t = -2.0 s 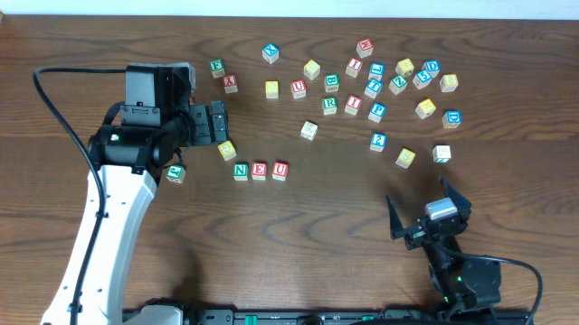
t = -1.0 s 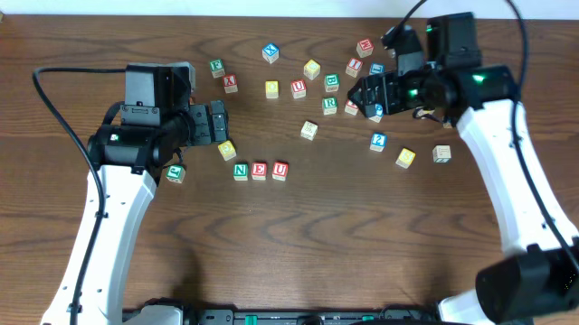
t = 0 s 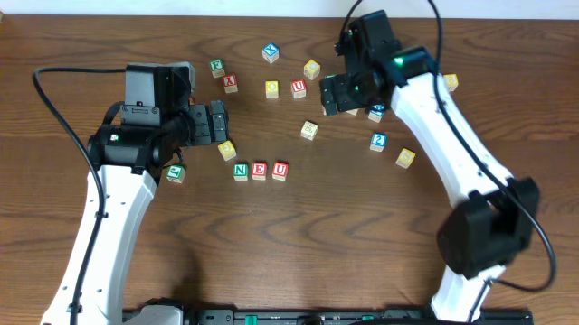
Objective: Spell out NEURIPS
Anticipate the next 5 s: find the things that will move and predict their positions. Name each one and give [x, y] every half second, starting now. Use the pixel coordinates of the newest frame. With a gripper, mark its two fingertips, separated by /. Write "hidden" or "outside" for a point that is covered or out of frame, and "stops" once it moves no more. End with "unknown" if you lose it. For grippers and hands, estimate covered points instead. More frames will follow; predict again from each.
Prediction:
robot's right gripper: [323, 101]/[362, 92] [319, 97]/[358, 90] [313, 105]/[352, 99] [306, 105]/[340, 98] [305, 105]/[337, 101] [308, 103]/[339, 99] [311, 105]/[342, 102] [315, 113]/[345, 111] [311, 107]/[339, 106] stops

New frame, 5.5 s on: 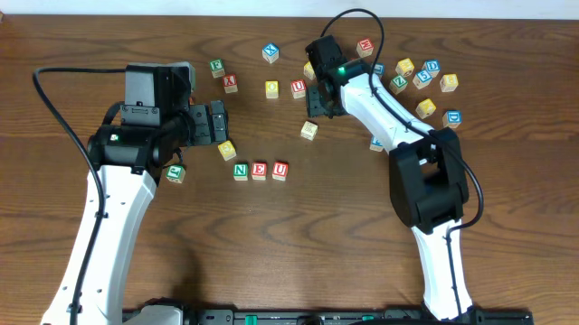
robot's right gripper: [315, 108]/[339, 106] [315, 111]/[339, 109] [315, 106]/[337, 105] [320, 106]/[336, 104] [324, 108]/[334, 107] [325, 109]/[334, 108] [327, 108]/[335, 107] [327, 101]/[335, 100] [320, 110]/[329, 108] [337, 161]/[345, 160] [323, 171]/[331, 171]

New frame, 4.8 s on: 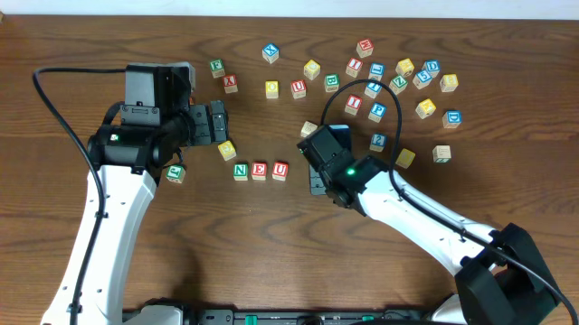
robot's right gripper: [325, 173]/[333, 173] [317, 172]/[325, 172] [311, 177]/[319, 177] [305, 175]/[312, 175] [300, 174]/[308, 174] [295, 175]/[304, 175] [291, 179]/[299, 178] [293, 174]/[301, 174] [293, 174]/[302, 173] [294, 174]/[302, 173] [303, 173]/[311, 172]

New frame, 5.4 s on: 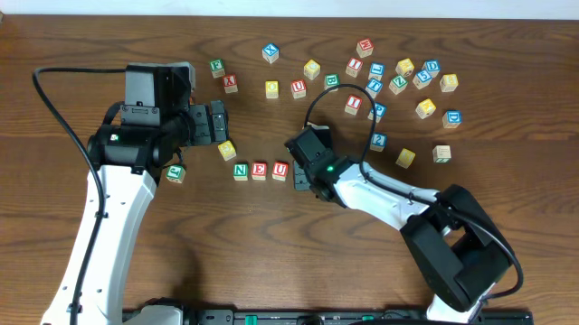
robot's right gripper: [306, 171]/[315, 171] [298, 166]/[306, 165] [294, 171]/[302, 170] [291, 173]/[304, 171] stops

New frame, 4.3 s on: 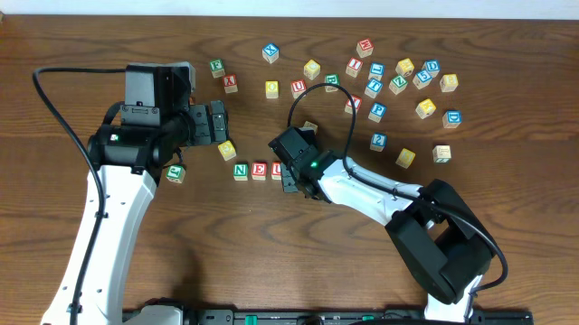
robot's right gripper: [293, 176]/[306, 174] [293, 176]/[306, 174] [293, 177]/[306, 173] [293, 177]/[306, 173] [290, 173]/[303, 168] [290, 172]/[304, 168] [287, 161]/[300, 157] [287, 143]/[303, 138] [300, 109]/[320, 108] [344, 86]/[365, 91] [351, 87]/[374, 93]

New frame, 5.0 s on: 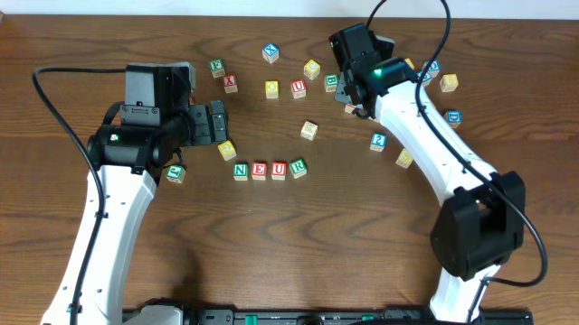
robot's right gripper: [351, 87]/[374, 93] [348, 92]/[370, 97] [344, 97]/[365, 102] [342, 93]/[363, 97] [351, 87]/[371, 92] [340, 93]/[358, 97] [344, 94]/[360, 97] [347, 96]/[363, 101] [350, 97]/[364, 102] [345, 104]/[357, 108] [344, 100]/[357, 104]

